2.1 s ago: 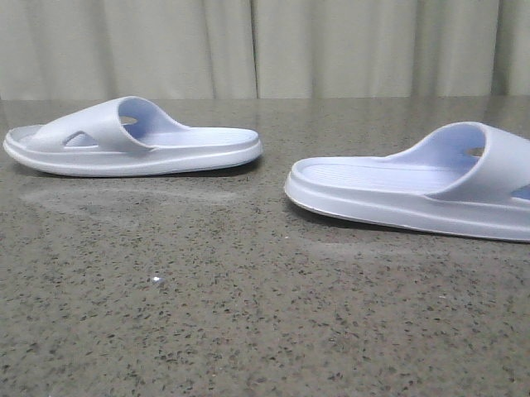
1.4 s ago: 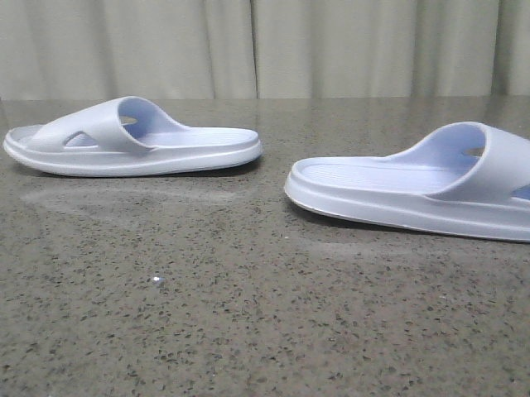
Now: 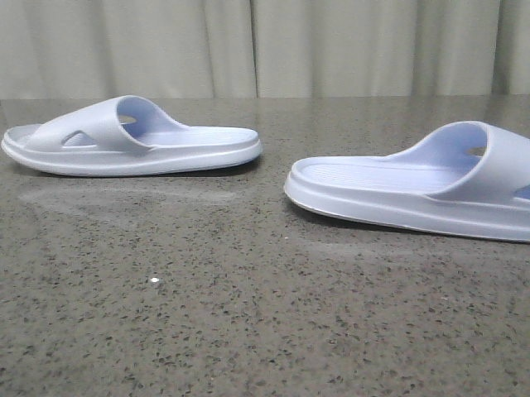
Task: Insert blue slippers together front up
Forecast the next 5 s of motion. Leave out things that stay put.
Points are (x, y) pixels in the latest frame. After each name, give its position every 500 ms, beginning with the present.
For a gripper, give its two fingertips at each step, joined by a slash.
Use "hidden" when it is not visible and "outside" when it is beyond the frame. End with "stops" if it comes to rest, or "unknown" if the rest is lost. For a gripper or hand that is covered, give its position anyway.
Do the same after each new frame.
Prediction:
pale blue slipper: (132, 144) (132, 144) (132, 144) (132, 144) (132, 144) (132, 144) (132, 144) (132, 144) (132, 144) (132, 144) (131, 129)
pale blue slipper: (436, 188) (436, 188) (436, 188) (436, 188) (435, 188) (433, 189) (432, 190) (429, 189) (429, 189) (429, 189) (431, 147)
left gripper: outside outside outside outside outside outside outside outside outside (36, 122)/(5, 157) (36, 97)/(12, 127)

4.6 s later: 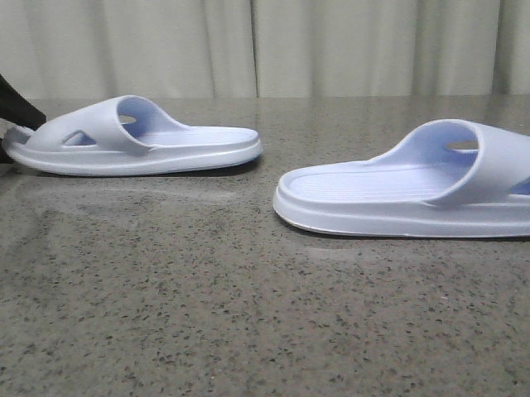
pale blue slipper: (132, 144) (131, 125) (129, 106) (137, 56) (145, 31) (152, 35) (159, 45) (165, 52) (160, 63) (144, 88) (138, 103)
pale blue slipper: (429, 189) (432, 135) (435, 82) (389, 20) (356, 6) (352, 8) (353, 11) (352, 11) (317, 31) (247, 73) (221, 88)
left gripper: (42, 123)/(13, 159) (34, 90)/(12, 119) (26, 57)/(10, 78) (26, 15)/(9, 33) outside outside outside (56, 42)/(36, 63) (55, 44)/(34, 64) (47, 48)/(27, 67) (46, 51)/(26, 70)
right gripper: outside outside outside outside (475, 1)/(503, 10) (474, 2)/(502, 11) (473, 3)/(501, 12) (472, 3)/(500, 12) outside (349, 75)/(373, 85) (330, 66)/(347, 73)

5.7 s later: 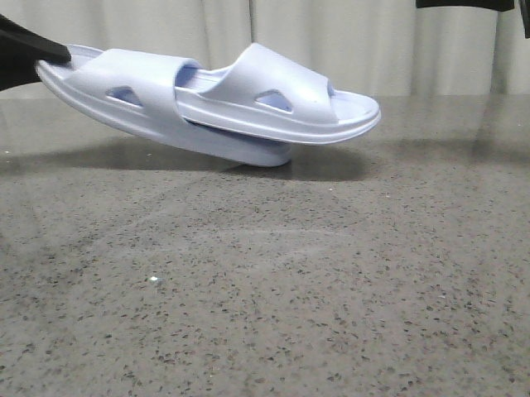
pale blue slipper: (162, 109) (183, 127) (182, 141) stops
pale blue slipper: (255, 101) (272, 100) (262, 100) stops
left gripper: (68, 56)/(46, 75) (90, 82)/(68, 103) (87, 39)/(56, 67) outside outside outside outside outside outside outside outside
right gripper: (417, 2)/(422, 6) (417, 1)/(422, 5) (424, 2)/(428, 10) (445, 4)/(449, 12) (470, 3)/(472, 10) outside outside outside outside outside outside

